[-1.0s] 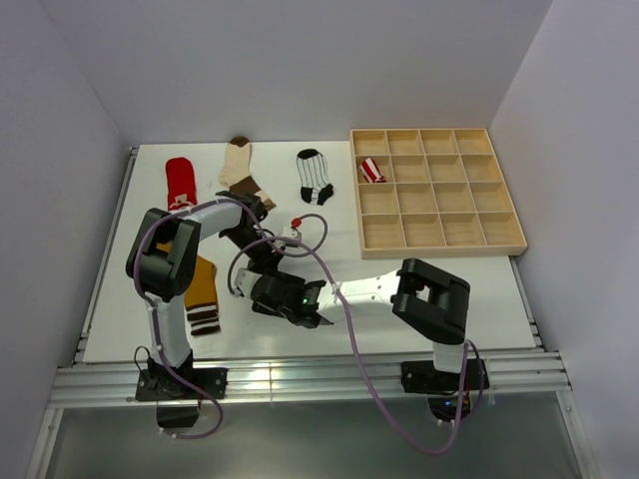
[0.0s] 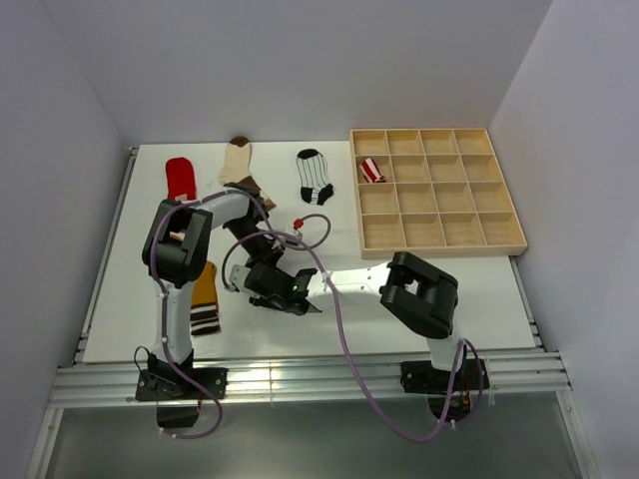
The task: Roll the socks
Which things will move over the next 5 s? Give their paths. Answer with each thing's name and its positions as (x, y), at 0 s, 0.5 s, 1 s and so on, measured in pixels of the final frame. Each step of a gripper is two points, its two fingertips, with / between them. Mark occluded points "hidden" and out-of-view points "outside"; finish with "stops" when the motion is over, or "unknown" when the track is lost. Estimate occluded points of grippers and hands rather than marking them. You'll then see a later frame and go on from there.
dark brown rolled sock: (266, 295) (272, 289) (276, 280) (304, 250) (334, 218) (359, 191) hidden (398, 170) stops
robot's left gripper: (273, 290)/(272, 291) (269, 269)/(269, 274) (252, 227)/(253, 230) (229, 199)/(231, 201) (221, 193)/(224, 195) stops
robot's right gripper: (279, 297)/(282, 286) (279, 291)/(282, 281) (282, 284)/(286, 276) (292, 272)/(298, 265) (304, 233)/(311, 227) (365, 183)/(374, 180) (411, 160)/(420, 159) (415, 173)/(423, 170) (406, 175)/(414, 172) (401, 179)/(409, 177) (401, 181)/(409, 180)

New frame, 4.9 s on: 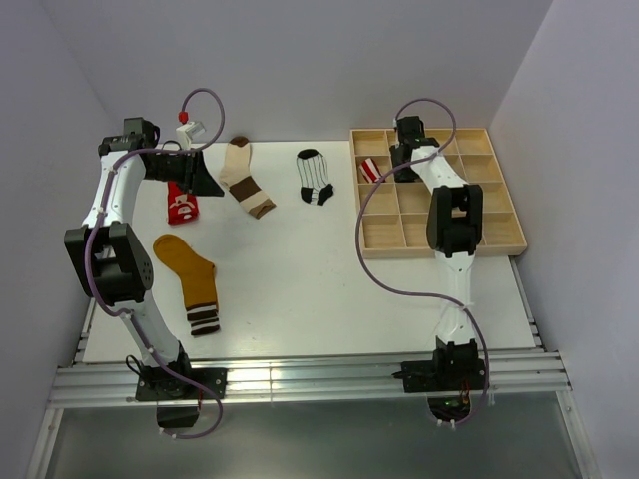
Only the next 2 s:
robot's right gripper: (401, 181)/(409, 179) (399, 176)/(414, 175) (402, 168)/(420, 168) (423, 169)/(446, 174) unknown

